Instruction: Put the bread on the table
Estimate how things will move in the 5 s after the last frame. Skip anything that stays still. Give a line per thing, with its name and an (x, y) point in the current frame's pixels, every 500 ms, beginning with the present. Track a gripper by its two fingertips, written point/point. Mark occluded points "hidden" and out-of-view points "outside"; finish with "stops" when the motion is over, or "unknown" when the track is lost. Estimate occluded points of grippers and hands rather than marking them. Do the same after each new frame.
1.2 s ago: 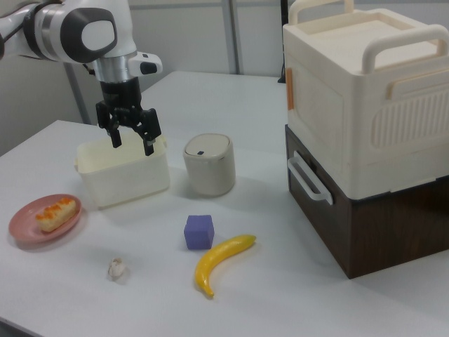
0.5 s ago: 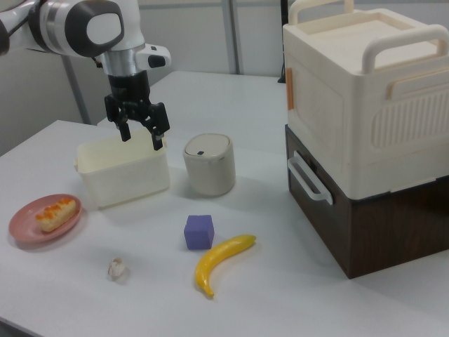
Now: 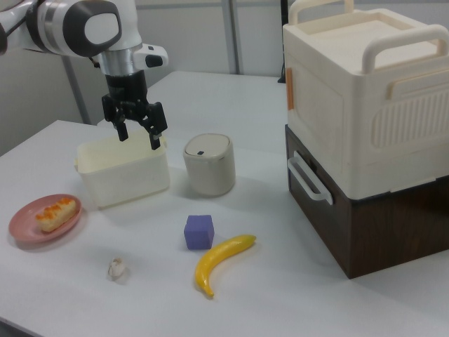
bread with orange topping: (56, 214) (56, 214) (56, 214) (56, 214) (56, 214) (56, 214) (55, 214) (53, 215) (89, 213) (126, 212) (139, 221)
gripper: (157, 148)/(127, 140) (158, 150)/(129, 142) (163, 149)/(135, 142) (161, 149)/(134, 142) (98, 157)/(72, 152) (76, 183)/(52, 178) (64, 203)/(41, 199) (61, 215)/(51, 214) (65, 202)/(60, 203) (134, 210)/(130, 210) (154, 196)/(133, 194)

